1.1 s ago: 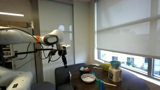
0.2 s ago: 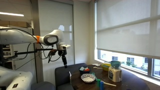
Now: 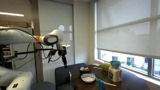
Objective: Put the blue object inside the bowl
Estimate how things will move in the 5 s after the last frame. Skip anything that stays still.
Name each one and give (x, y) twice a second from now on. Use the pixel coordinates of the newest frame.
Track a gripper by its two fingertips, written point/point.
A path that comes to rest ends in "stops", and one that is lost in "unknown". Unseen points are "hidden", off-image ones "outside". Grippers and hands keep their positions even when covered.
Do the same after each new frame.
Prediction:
gripper: (67, 68)/(65, 65) (67, 68)/(65, 65) (67, 68)/(65, 65) (67, 68)/(66, 64) (79, 77)/(78, 70) (85, 84)/(81, 76) (91, 82)/(84, 74) (100, 84)/(90, 77) (102, 85)/(92, 78) (106, 87)/(94, 83) (111, 82)/(99, 81)

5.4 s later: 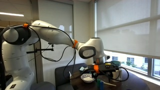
blue cylinder block: (102, 85) (102, 85) (102, 85) (102, 85) (102, 85) (102, 85) (100, 81) (96, 69) (92, 58) (89, 59) (85, 61)
gripper: (109, 82)/(98, 82) (107, 82)/(97, 83) (105, 85)/(95, 85) (105, 85)/(95, 85) (107, 84)/(97, 85) (106, 84)/(101, 84) (102, 83)/(98, 83) (98, 65)/(95, 66) (93, 57)/(91, 58) (90, 57)/(88, 59) (87, 61)/(85, 62)

